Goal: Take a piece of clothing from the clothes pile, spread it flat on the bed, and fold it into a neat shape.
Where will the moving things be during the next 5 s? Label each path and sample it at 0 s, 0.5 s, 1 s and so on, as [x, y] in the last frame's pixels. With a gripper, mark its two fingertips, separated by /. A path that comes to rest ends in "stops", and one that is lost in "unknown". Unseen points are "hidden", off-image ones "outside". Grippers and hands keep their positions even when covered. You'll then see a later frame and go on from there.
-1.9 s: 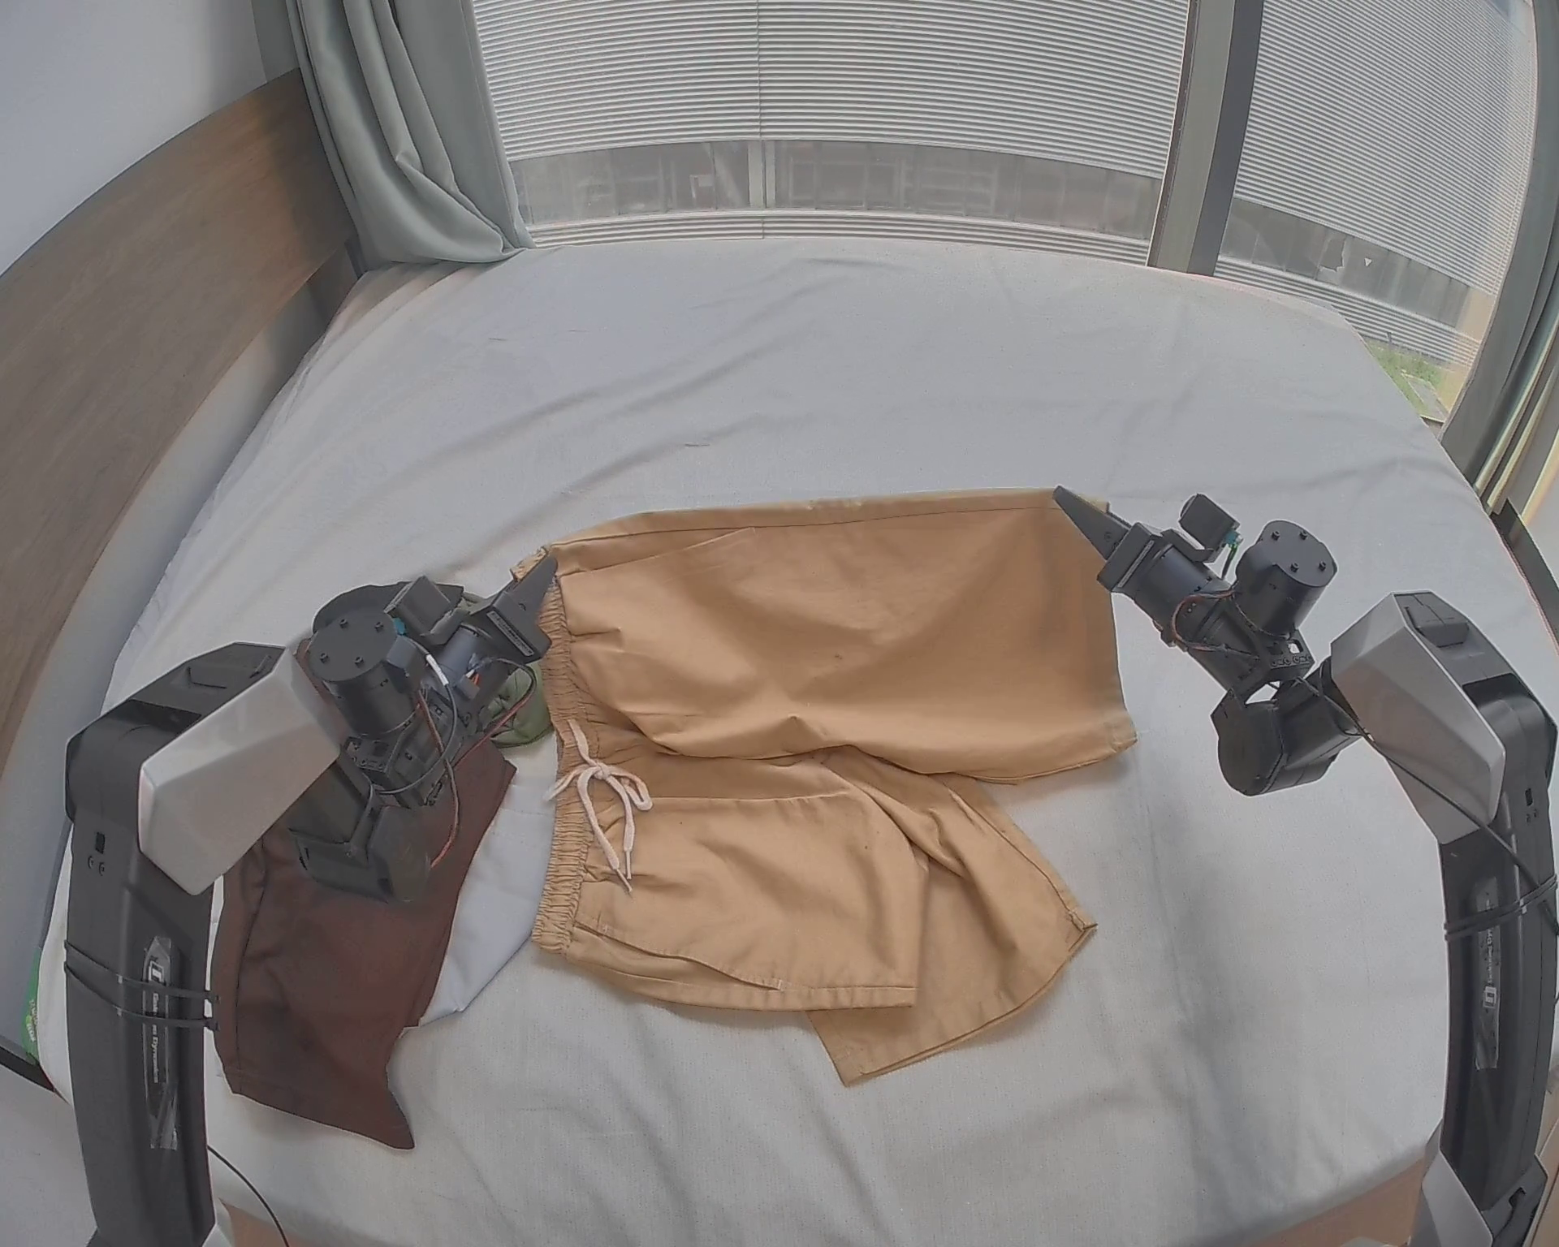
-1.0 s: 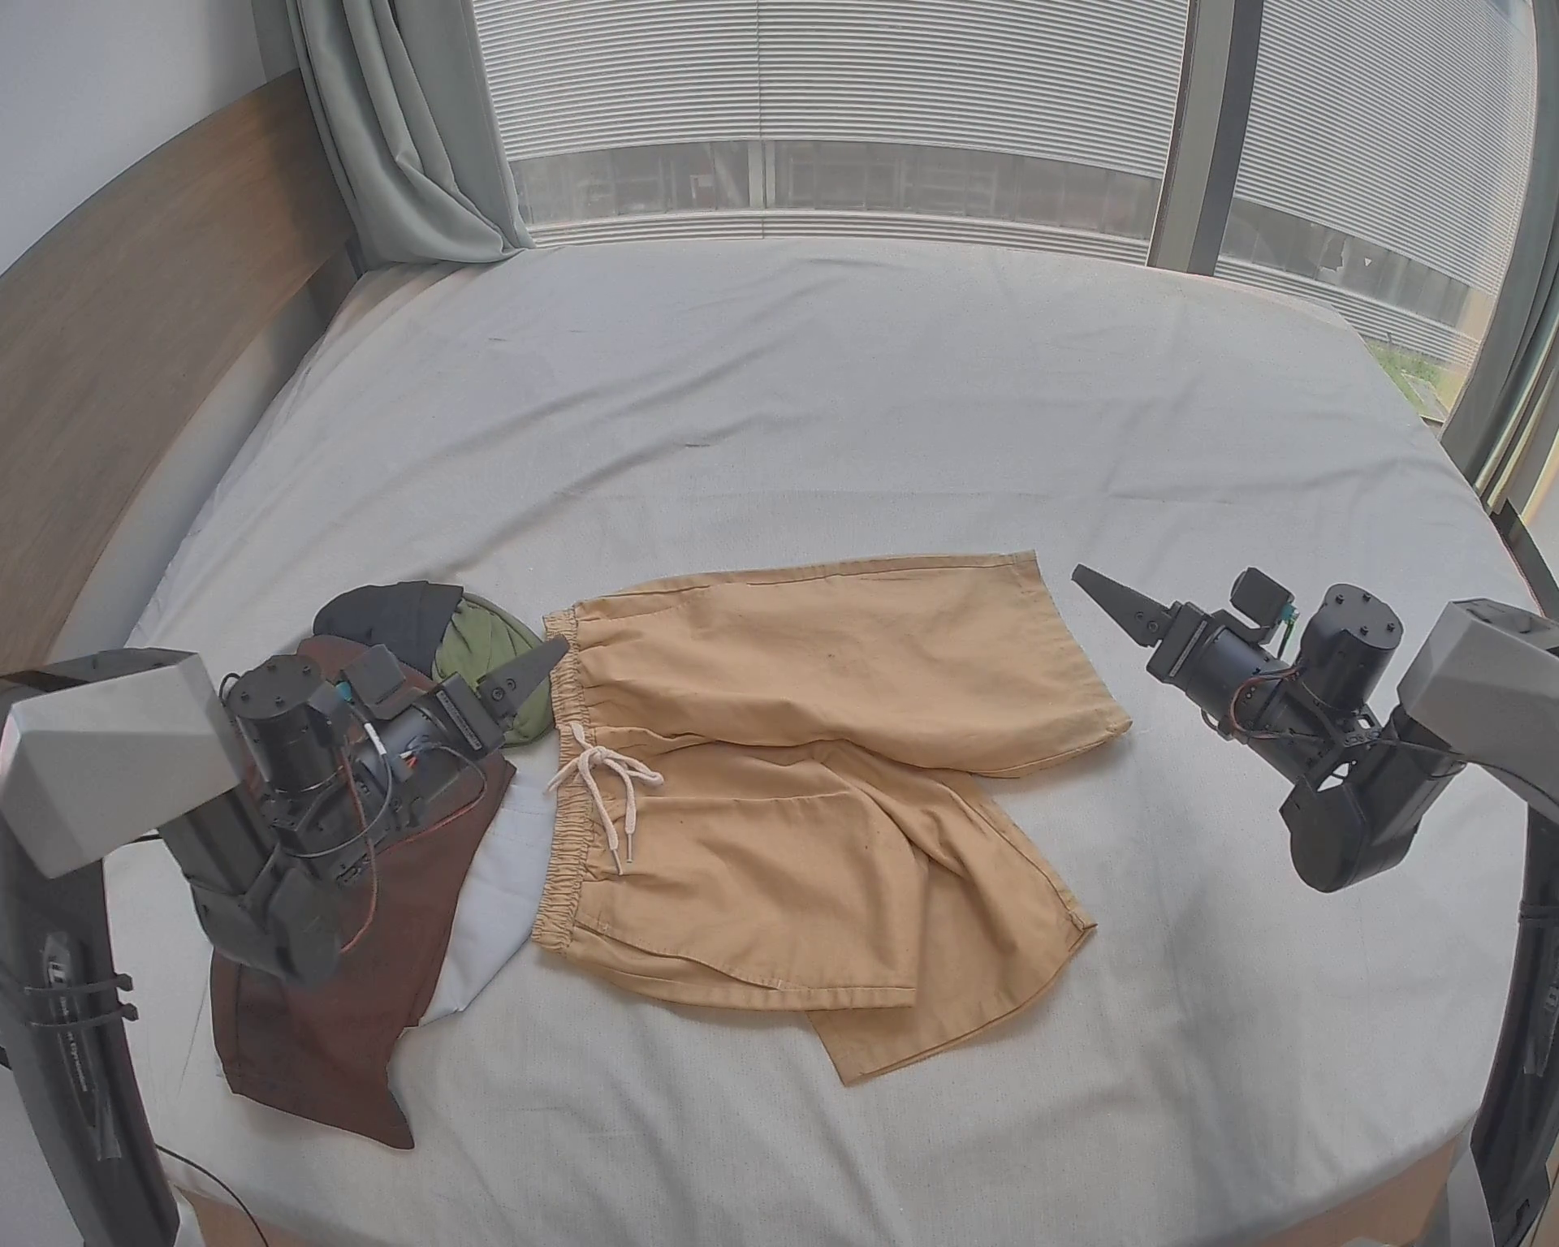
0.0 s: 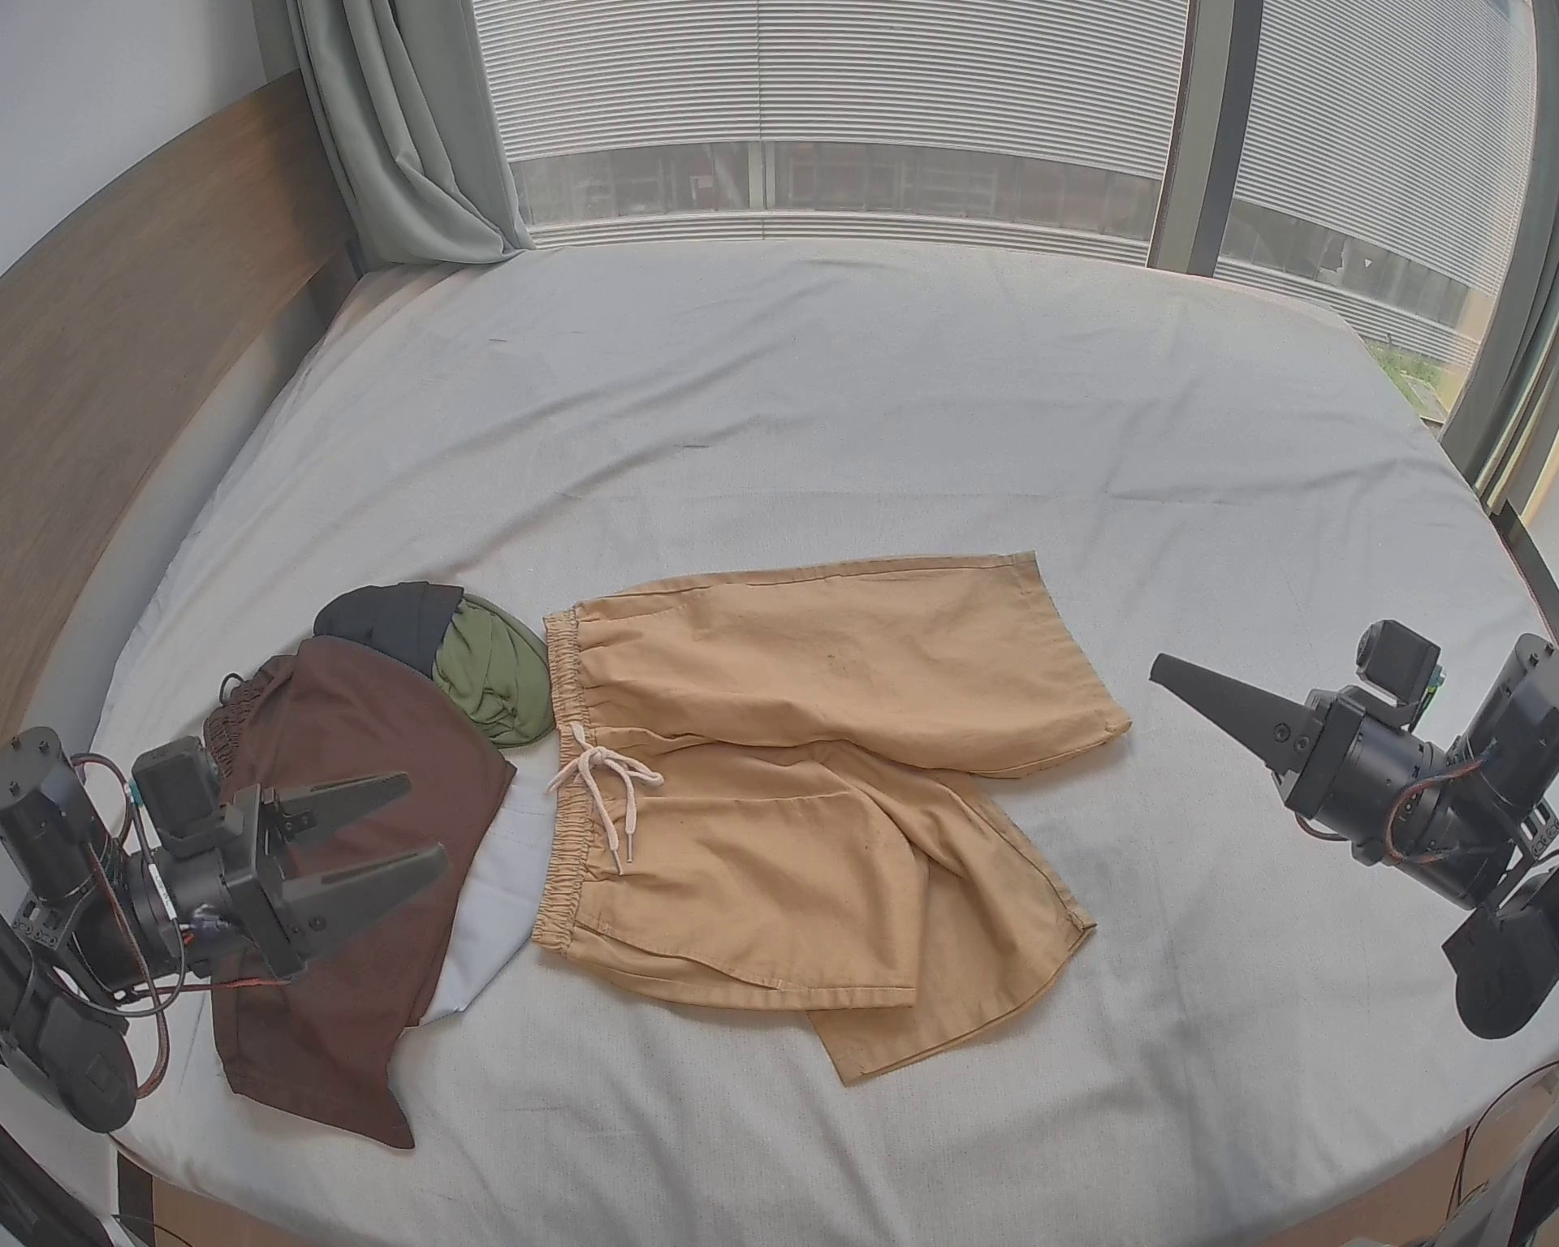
robot's left gripper: [406, 784]/[438, 857] [404, 809]/[448, 901] [401, 777]/[445, 873] [408, 817]/[456, 922] [430, 847]/[480, 941] stops
robot's right gripper: [1161, 662]/[1175, 663] [1153, 681]/[1170, 682] [1145, 661]/[1163, 664] [1124, 718]/[1151, 719] [1067, 892]/[1118, 885] [1052, 935]/[1111, 939] [1042, 920]/[1099, 941] [1032, 910]/[1089, 931] [1064, 915]/[1067, 916] [1082, 881]/[1086, 882] [1105, 832]/[1108, 834]

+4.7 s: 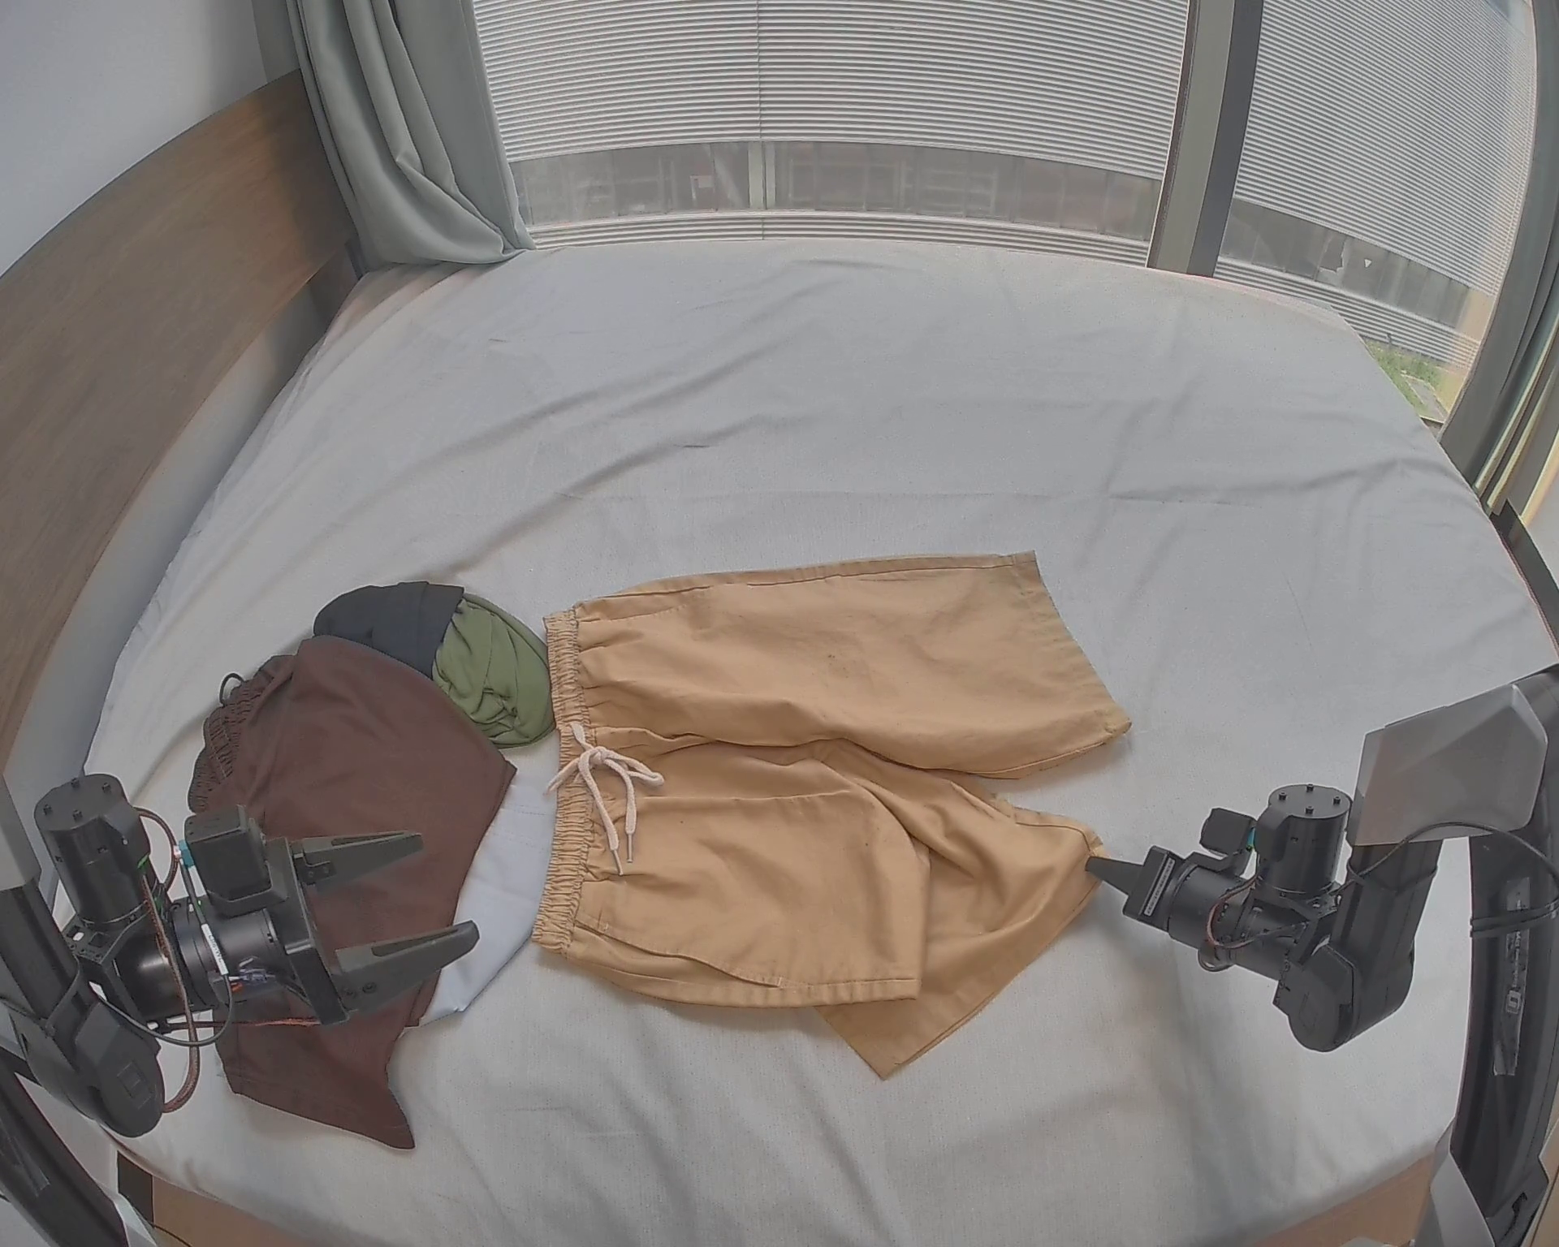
robot's right gripper: [1092, 859]/[1095, 860] [1114, 813]/[1116, 814] [1113, 762]/[1117, 764] [1104, 736]/[1107, 737] [1084, 725]/[1144, 760] [1069, 824]/[1128, 846] [1037, 935]/[1101, 937] [1009, 975]/[1075, 974] [996, 985]/[1040, 989] [1050, 964]/[1054, 964] [1123, 967]/[1126, 967]

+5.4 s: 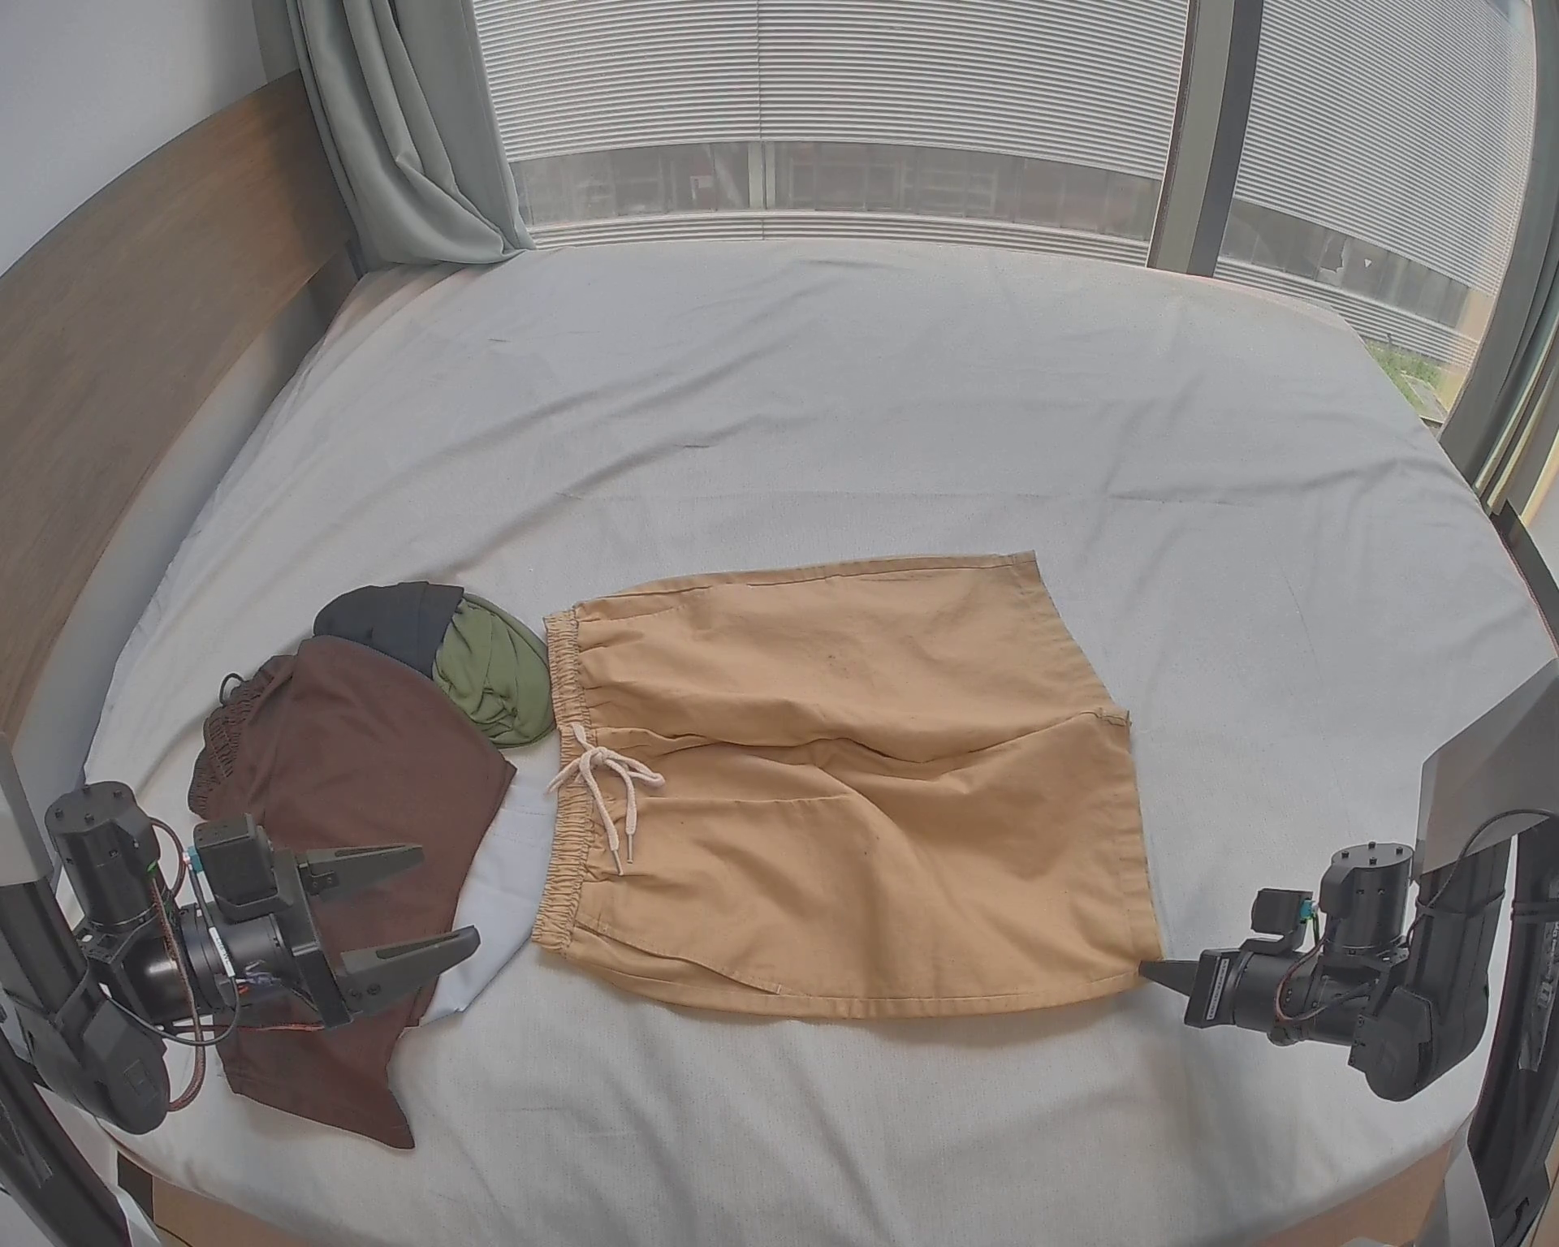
robot's left gripper: [422, 855]/[473, 937] [426, 871]/[477, 946] [440, 885]/[489, 944] [455, 922]/[510, 953] [489, 931]/[546, 917] [508, 940]/[570, 923] [530, 942]/[592, 914] [547, 941]/[609, 910] [575, 929]/[580, 927] stops
robot's right gripper: [1144, 964]/[1147, 964] [1109, 957]/[1173, 951] [1096, 932]/[1164, 907] [1084, 936]/[1152, 906] [1085, 938]/[1154, 908] [1086, 938]/[1154, 908] [1086, 934]/[1154, 905] [1087, 934]/[1155, 905] [1090, 956]/[1158, 928] [1108, 978]/[1172, 961] [1097, 985]/[1161, 971]

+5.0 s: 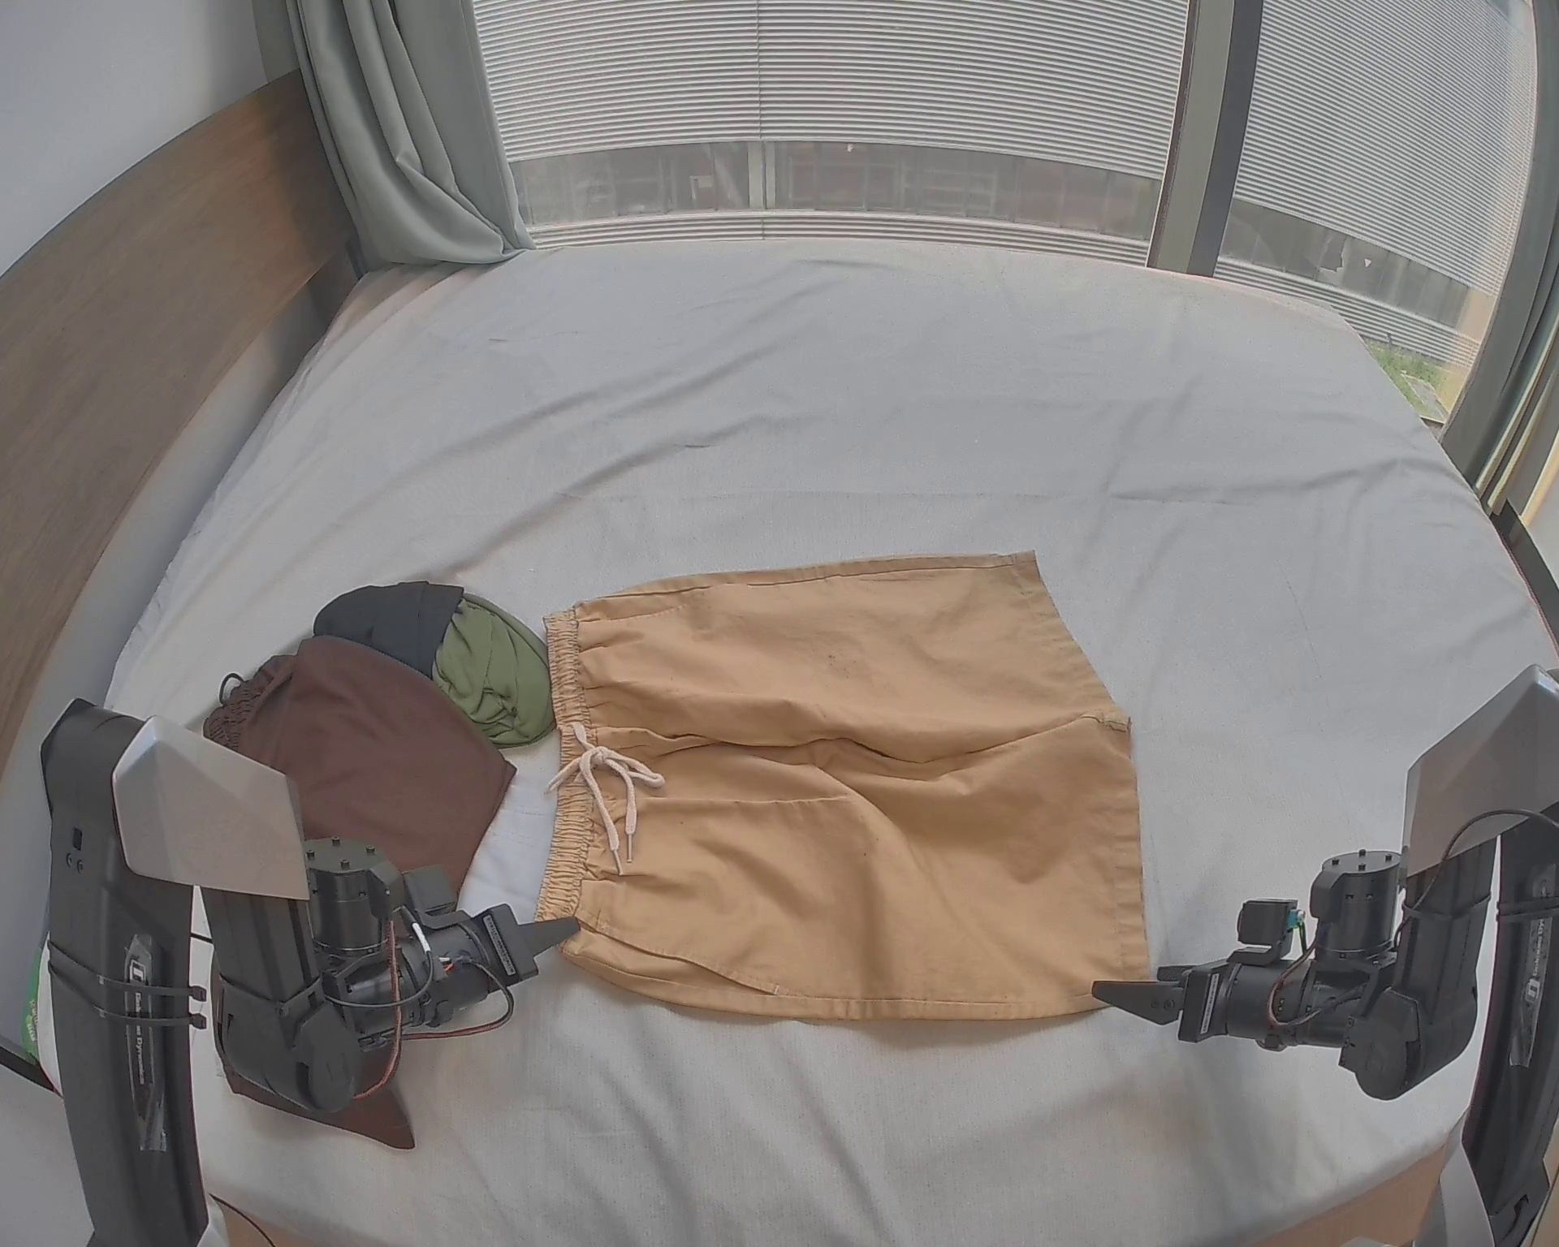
tan drawstring shorts: [843, 794] [843, 794] [843, 800] [842, 817] [840, 828] [838, 845] [833, 870] [833, 868] [831, 857] [831, 843] [831, 831]
robot's left gripper: [571, 929]/[576, 927] [571, 929]/[576, 927] [565, 935]/[570, 933] [545, 986]/[551, 986] [537, 998]/[542, 998] [530, 1034]/[535, 1035] [517, 1068]/[522, 1070] [513, 1071]/[518, 1074] [517, 1021]/[522, 1024] [520, 967]/[524, 969] [518, 932]/[522, 934]
robot's right gripper: [1097, 985]/[1161, 971] [1100, 980]/[1136, 973] [1118, 979]/[1122, 978] [1126, 1000]/[1129, 999] [1135, 1021]/[1138, 1019] [1136, 1032]/[1139, 1030] [1141, 1067]/[1144, 1064] [1150, 1054]/[1153, 1051] [1140, 1000]/[1143, 997] [1142, 951]/[1145, 948] [1153, 921]/[1155, 919]

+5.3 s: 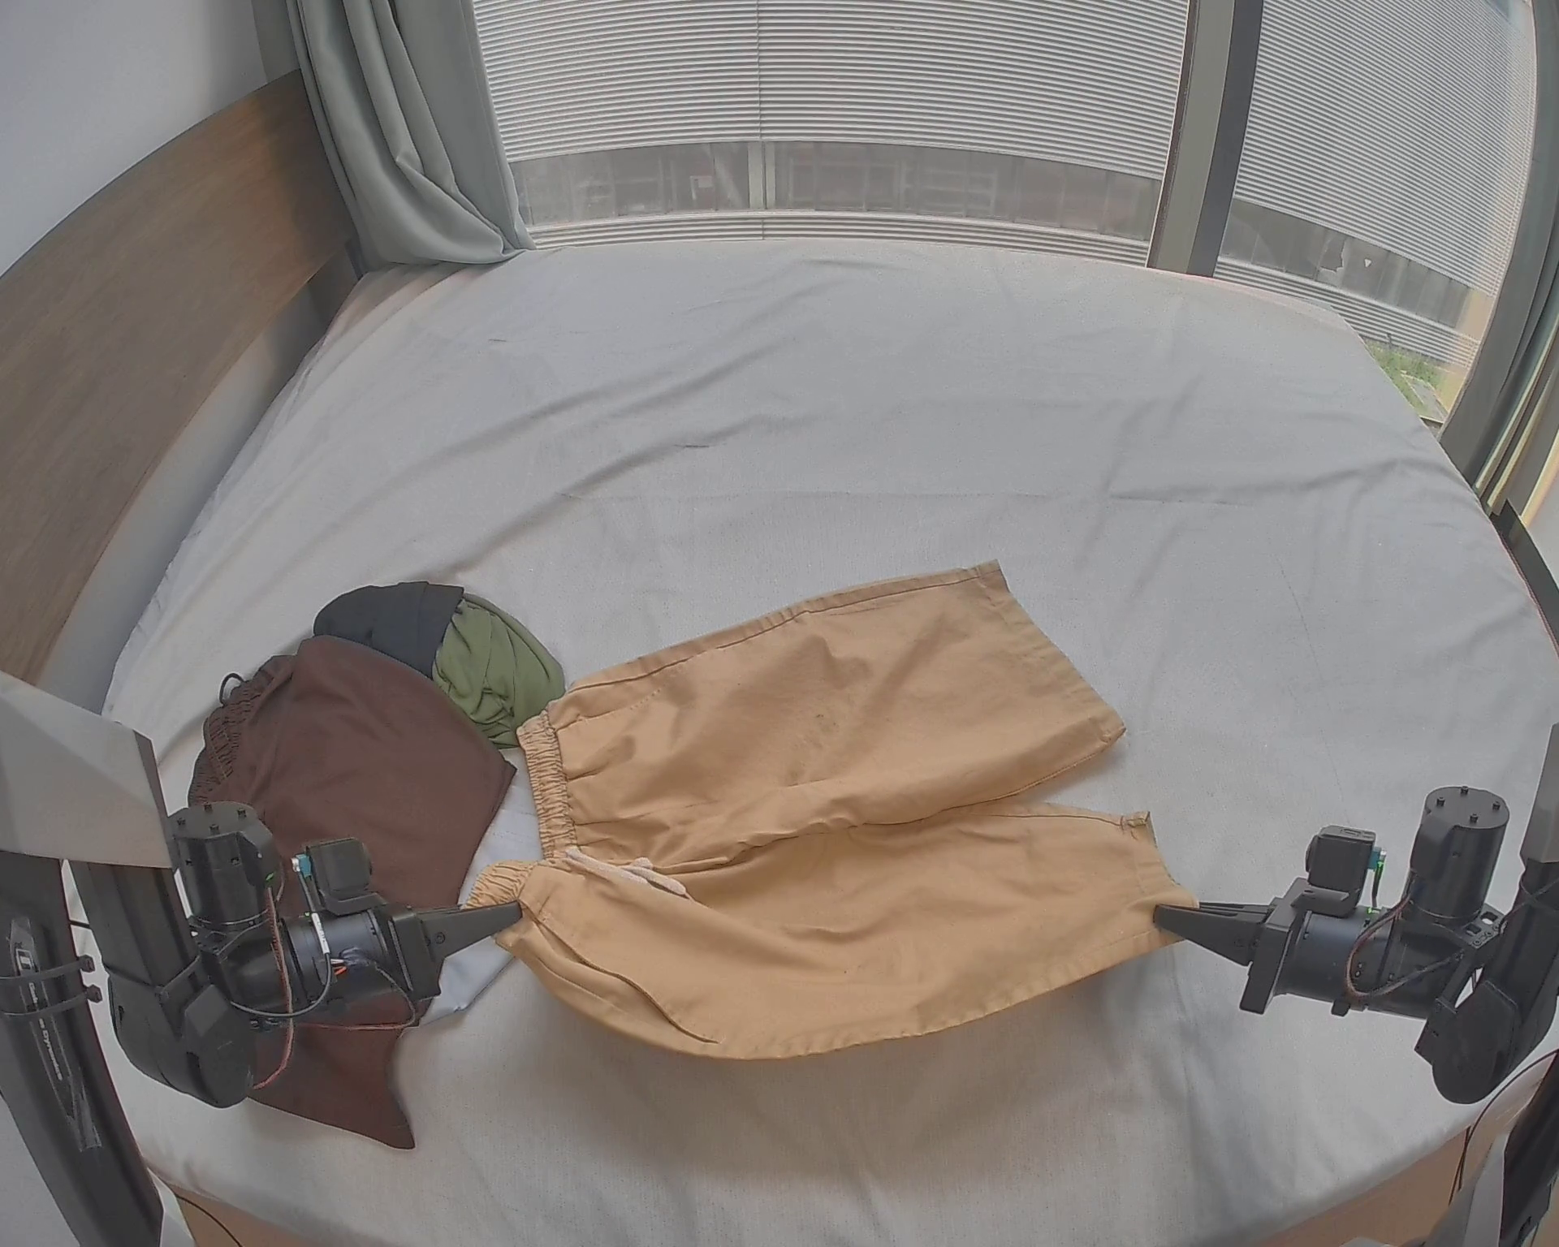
tan drawstring shorts: [831, 823] [831, 811] [827, 787] [823, 764] [823, 750] [823, 737] [822, 732] [821, 727] [818, 721] stops
robot's left gripper: [512, 911]/[517, 913] [507, 886]/[511, 887] [498, 855]/[502, 855] [499, 846]/[503, 845] [501, 824]/[505, 823] [505, 775]/[509, 772] [498, 731]/[502, 728] [504, 734]/[508, 731] [511, 743]/[516, 739] [522, 750]/[526, 747] [518, 749]/[531, 739]
robot's right gripper: [1158, 909]/[1161, 907] [1164, 880]/[1167, 877] [1173, 820]/[1176, 818] [1176, 736]/[1178, 735] [1156, 657]/[1159, 656] [1152, 591]/[1155, 592] [1122, 541]/[1125, 542] [1100, 531]/[1102, 533] [1096, 537]/[1099, 538] [1072, 540]/[1074, 542] [1057, 536]/[1062, 538]

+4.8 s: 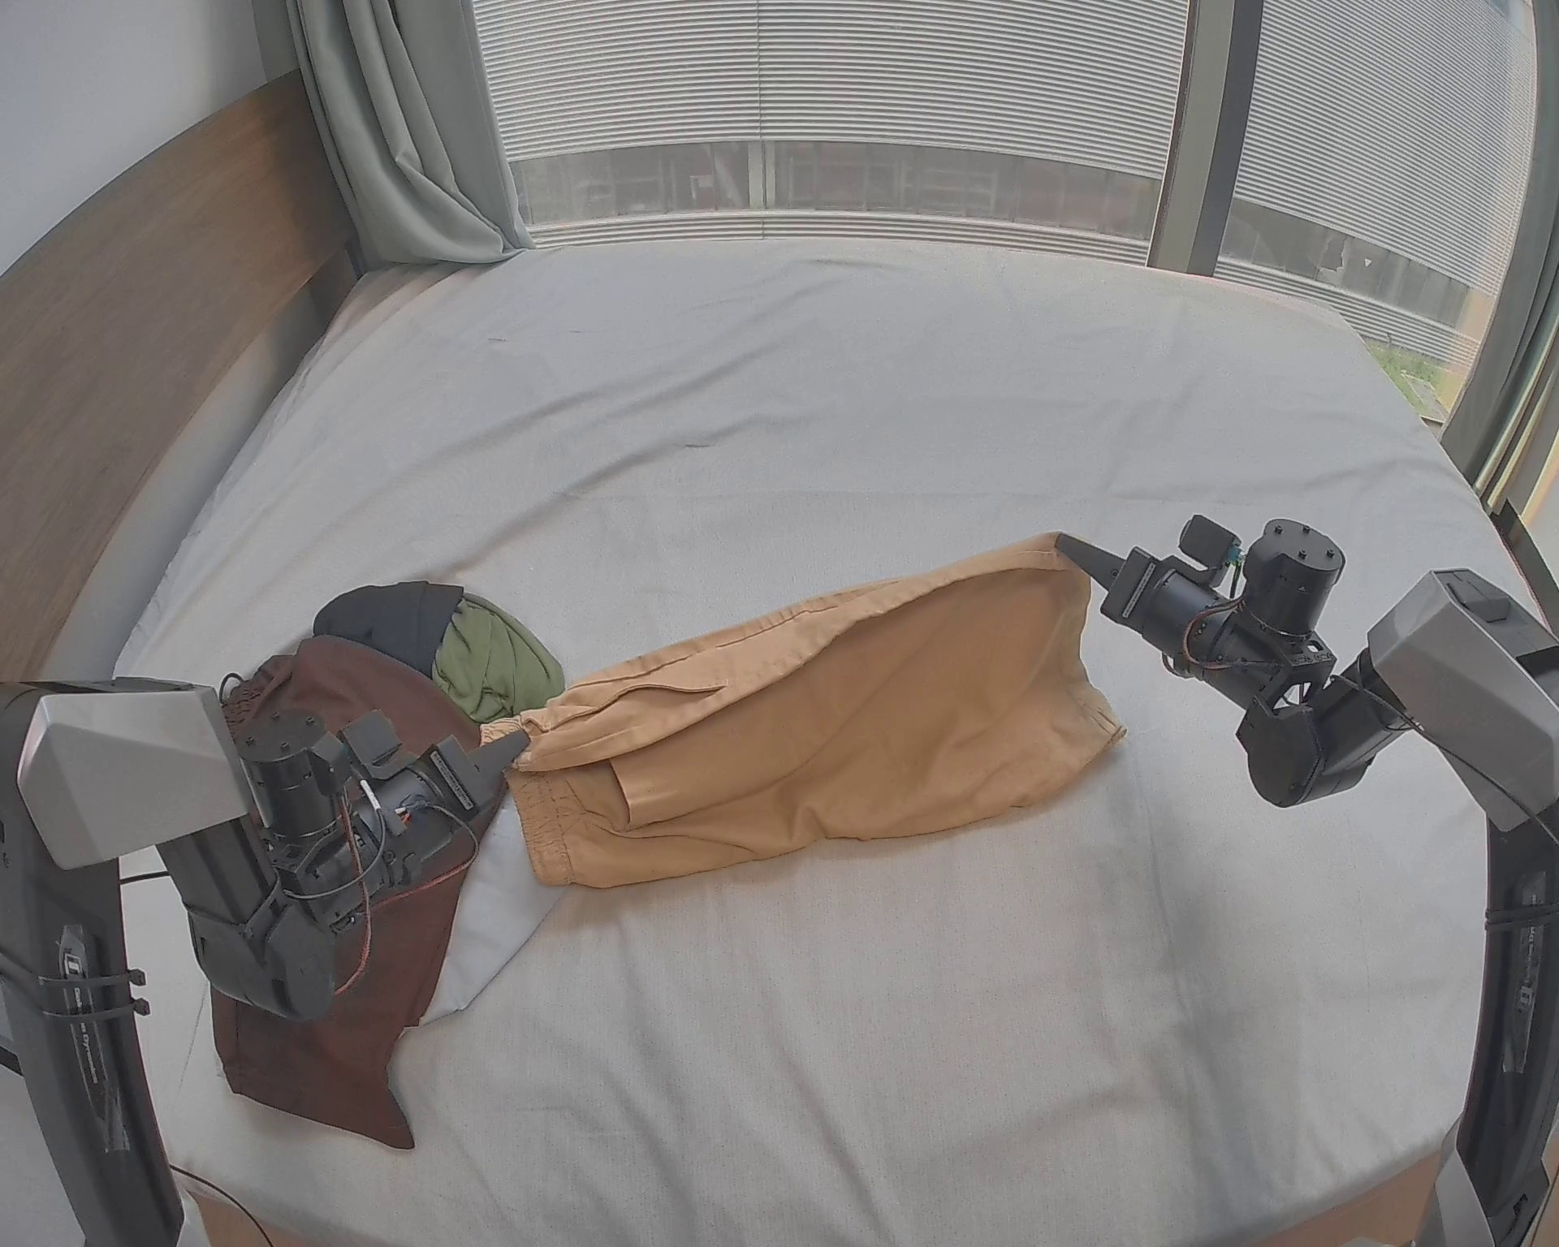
robot's left gripper: [520, 744]/[525, 741] [493, 759]/[549, 716] [494, 750]/[550, 707] [482, 729]/[539, 686] [460, 709]/[536, 697] [434, 688]/[525, 712] [428, 683]/[519, 706] [424, 679]/[514, 701] [423, 677]/[513, 699] [435, 681]/[524, 707] [448, 696]/[534, 724]
robot's right gripper: [1062, 539]/[1064, 540] [1032, 532]/[1080, 553] [1036, 584]/[1089, 609] [1066, 620]/[1109, 652] [1069, 674]/[1113, 708] [1058, 714]/[1104, 746] [1044, 746]/[1090, 777] [1001, 745]/[1054, 776] [953, 735]/[1001, 774] [978, 762]/[981, 764] [999, 787]/[1002, 790]

